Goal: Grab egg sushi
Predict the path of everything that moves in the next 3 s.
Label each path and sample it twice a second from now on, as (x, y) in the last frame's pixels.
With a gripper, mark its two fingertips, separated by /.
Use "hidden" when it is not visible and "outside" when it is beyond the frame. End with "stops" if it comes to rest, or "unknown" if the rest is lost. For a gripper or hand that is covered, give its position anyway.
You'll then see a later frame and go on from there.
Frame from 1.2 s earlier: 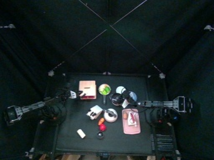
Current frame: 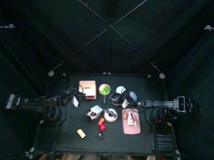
robot's left gripper: (84, 94)/(88, 98) (86, 109)/(87, 116) (88, 121)/(86, 129) (83, 128)/(79, 136) (83, 129)/(79, 137) stops
robot's right gripper: (117, 99)/(119, 96) (117, 99)/(119, 96) (117, 100)/(119, 97) (117, 104)/(119, 100) stops

